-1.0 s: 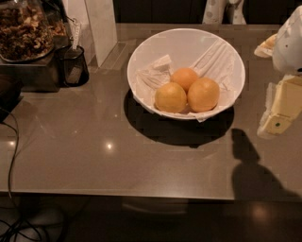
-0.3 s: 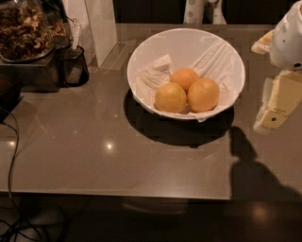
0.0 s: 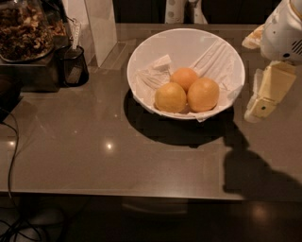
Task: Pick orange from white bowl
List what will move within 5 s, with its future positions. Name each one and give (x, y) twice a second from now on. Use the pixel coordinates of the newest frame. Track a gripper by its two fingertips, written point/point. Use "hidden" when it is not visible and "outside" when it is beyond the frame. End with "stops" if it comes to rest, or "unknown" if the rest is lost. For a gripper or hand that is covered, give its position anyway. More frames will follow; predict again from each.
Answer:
robot gripper: (250, 119)/(244, 44) (241, 117)/(235, 45) (220, 111)/(216, 48) (216, 106)/(213, 58) (212, 104)/(210, 55) (209, 103)/(210, 52) (208, 103)/(213, 56) (204, 104)/(213, 61) (195, 109)/(208, 69) (189, 112)/(202, 74) (188, 112)/(201, 80)

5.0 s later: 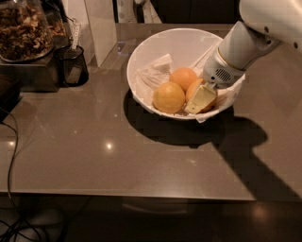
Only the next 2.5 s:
large orange: (201, 95) (198, 98) (199, 97) (206, 87) (221, 80) (234, 78)
robot gripper: (188, 112)/(201, 80) (188, 114)/(199, 82) (190, 114)/(201, 82) (197, 105)/(206, 69) (211, 102)/(218, 62) (223, 101)/(228, 58)

